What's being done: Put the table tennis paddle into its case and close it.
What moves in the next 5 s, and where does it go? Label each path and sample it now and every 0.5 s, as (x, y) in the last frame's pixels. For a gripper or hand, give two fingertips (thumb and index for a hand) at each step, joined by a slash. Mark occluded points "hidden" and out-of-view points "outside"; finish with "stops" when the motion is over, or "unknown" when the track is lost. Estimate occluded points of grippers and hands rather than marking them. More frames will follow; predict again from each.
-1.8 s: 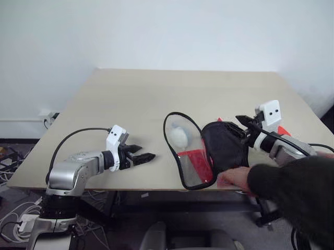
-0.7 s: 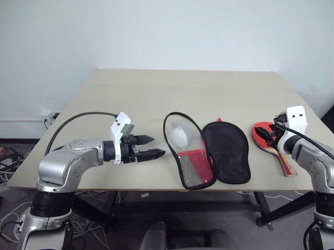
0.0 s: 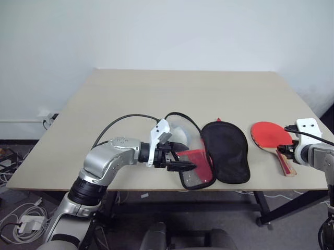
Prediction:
red table tennis paddle: (272, 142) (272, 142) (272, 142) (272, 142) (271, 131) (242, 129) (223, 134) (224, 139) (228, 142) (231, 145) (230, 146)
left gripper: (189, 148)/(197, 166) (193, 148)/(201, 166) (195, 147)/(203, 165) (194, 146)/(203, 164) (191, 143)/(200, 160) (188, 139)/(197, 156) (188, 139)/(197, 155) (189, 139)/(198, 155) (189, 140)/(198, 156) (188, 141)/(197, 157) (177, 135)/(187, 151)
right gripper: (277, 148)/(289, 144) (277, 153)/(289, 148) (275, 158)/(288, 154) (275, 159)/(287, 156) (275, 149)/(284, 147) (246, 149)/(256, 147) (227, 155)/(237, 153) (228, 160)/(238, 158) (232, 163)/(242, 160) (230, 165)/(244, 161) (227, 139)/(243, 137)
hand on the left: outside (1, 245)/(25, 242) outside (1, 240)/(9, 243) outside outside outside outside outside outside outside

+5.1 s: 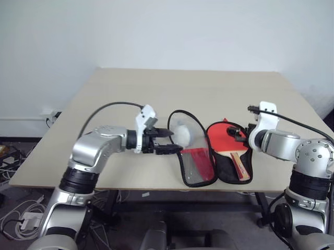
red and black paddle case: (211, 149) (211, 149) (213, 148) (231, 143) (232, 151) (232, 151) (232, 151) (232, 151) (233, 151) (235, 151) (235, 154)
left gripper: (174, 133)/(183, 148) (158, 138)/(164, 149) (190, 149)/(193, 155) (231, 145)/(235, 154) (217, 145)/(226, 151) (223, 156)/(228, 159) (213, 158)/(228, 151) (216, 162)/(233, 155) (220, 162)/(229, 157) (221, 162)/(225, 159) (220, 164)/(224, 161)
right gripper: (228, 130)/(243, 129) (230, 119)/(247, 120) (254, 105)/(272, 107) (269, 97)/(287, 103) (265, 104)/(282, 108) (262, 105)/(279, 109) (265, 106)/(280, 110) (264, 105)/(279, 110) (265, 105)/(280, 110) (265, 105)/(279, 110) (262, 106)/(276, 110)

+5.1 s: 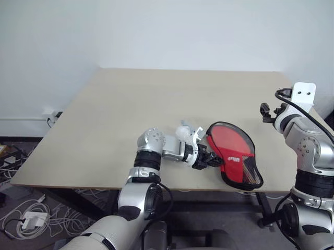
red table tennis paddle: (233, 151) (230, 162) (233, 167) stops
red and black paddle case: (235, 155) (232, 168) (235, 174) stops
blue and white plush keychain: (185, 133) (188, 137) (192, 140) (192, 139) (192, 139) (192, 139) (191, 139) (191, 140) (194, 142) (196, 141) (198, 133)
left gripper: (220, 164)/(224, 161) (217, 182)/(220, 179) (221, 194)/(229, 187) (210, 178)/(219, 178) (206, 161)/(214, 169) (193, 135)/(200, 146) (179, 118)/(186, 127) (185, 129)/(192, 137) (187, 133)/(198, 143) (190, 133)/(197, 139) (193, 127)/(198, 130)
right gripper: (261, 106)/(276, 110) (257, 107)/(270, 111) (255, 108)/(268, 113) (251, 106)/(265, 110) (243, 114)/(259, 115) (228, 137)/(242, 135) (221, 147)/(233, 144) (222, 149)/(232, 147) (221, 149)/(232, 147) (221, 151)/(231, 148) (221, 152)/(231, 149)

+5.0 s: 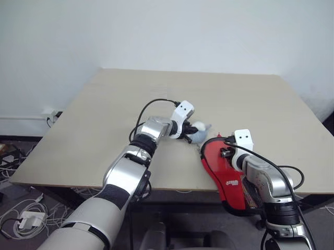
blue and white plush keychain: (198, 133) (202, 126) (210, 119) (219, 120) (226, 126) (221, 141) (220, 143) stops
white VR controller: hidden hidden (4, 81) (13, 101) (3, 125) hidden hidden hidden hidden hidden hidden
left gripper: (193, 127)/(198, 130) (198, 120)/(203, 123) (206, 114)/(210, 117) (214, 115)/(219, 118) (223, 119)/(228, 124) (229, 126)/(234, 132) (224, 125)/(229, 132) (213, 136)/(216, 145) (216, 155)/(221, 165) (220, 161)/(226, 171) (220, 161)/(227, 171)
right gripper: (221, 152)/(231, 149) (221, 153)/(231, 150) (222, 156)/(231, 152) (222, 157)/(231, 152) (221, 159)/(230, 154) (219, 158)/(229, 153) (224, 161)/(229, 150) (231, 152)/(237, 142) (230, 137)/(244, 135) (223, 134)/(240, 131) (220, 146)/(230, 139)
hand on the left: outside outside (0, 74)/(22, 89) (3, 89)/(40, 107) (0, 115)/(22, 133) outside outside outside outside outside outside

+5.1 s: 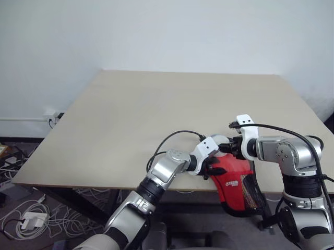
red and black paddle case: (234, 174) (234, 174) (234, 175) (235, 176) (236, 177) (237, 177) (238, 179) (240, 180) (240, 181) (239, 180) (237, 179)
blue and white plush keychain: (220, 145) (224, 134) (235, 131) (251, 135) (265, 144) (274, 161) (281, 190) (289, 226) (287, 244) (276, 246) hidden
left gripper: (220, 161)/(227, 171) (220, 161)/(227, 171) (221, 161)/(228, 171) (222, 162)/(229, 172) (223, 163)/(230, 173) (223, 164)/(230, 173) (224, 165)/(232, 174) (227, 167)/(234, 176) (227, 168)/(234, 177) (221, 164)/(227, 173) (205, 154)/(210, 163)
right gripper: (219, 148)/(229, 140) (226, 140)/(231, 131) (236, 136)/(239, 128) (253, 140)/(254, 132) (269, 149)/(268, 141) (281, 166)/(280, 159) (291, 196)/(290, 188) (304, 233)/(302, 225) (302, 249)/(300, 243) (281, 232)/(282, 226) (255, 187)/(262, 178)

